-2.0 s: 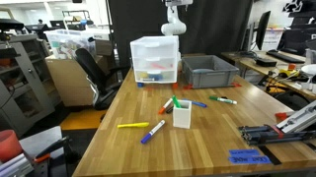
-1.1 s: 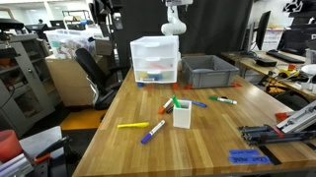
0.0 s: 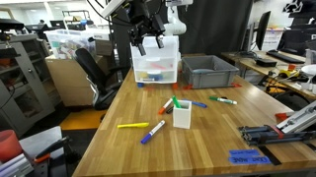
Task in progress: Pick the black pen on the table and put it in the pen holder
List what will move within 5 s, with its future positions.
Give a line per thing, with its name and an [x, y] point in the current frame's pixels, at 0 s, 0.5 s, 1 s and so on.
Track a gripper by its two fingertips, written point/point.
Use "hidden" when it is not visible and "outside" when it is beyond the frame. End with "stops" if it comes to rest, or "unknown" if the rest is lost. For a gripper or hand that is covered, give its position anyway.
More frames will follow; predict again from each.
black pen: [176, 105] [176, 105] [176, 105] [176, 105] [176, 105] [176, 105] [176, 105] [176, 105] [176, 106] [181, 94] [181, 78]
gripper: [162, 47]/[145, 55] [171, 61]/[154, 67] [180, 80]/[163, 83] [180, 92]/[164, 93] [182, 99]/[167, 100] [190, 101]/[175, 103] [190, 103]/[175, 104] [182, 104]/[175, 104] [178, 105]/[177, 105] [187, 97]/[185, 97] [183, 74]/[181, 74]

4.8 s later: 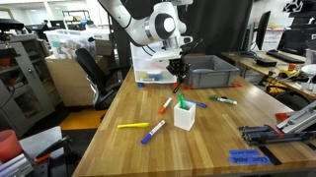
black pen: [180, 84] [183, 69] [201, 65] [192, 74] [186, 91] [189, 96] [192, 92] [192, 95] [191, 99] [189, 104] [187, 107]
gripper: [183, 81]/[181, 81] [187, 65]/[185, 65] [207, 58]/[204, 58] [198, 69]/[196, 69] [189, 87]/[188, 86] [193, 92]/[192, 91] [197, 86]/[196, 86] [194, 92]/[193, 92] [195, 95]/[194, 95] [193, 95]/[192, 94] [191, 96]/[186, 93]

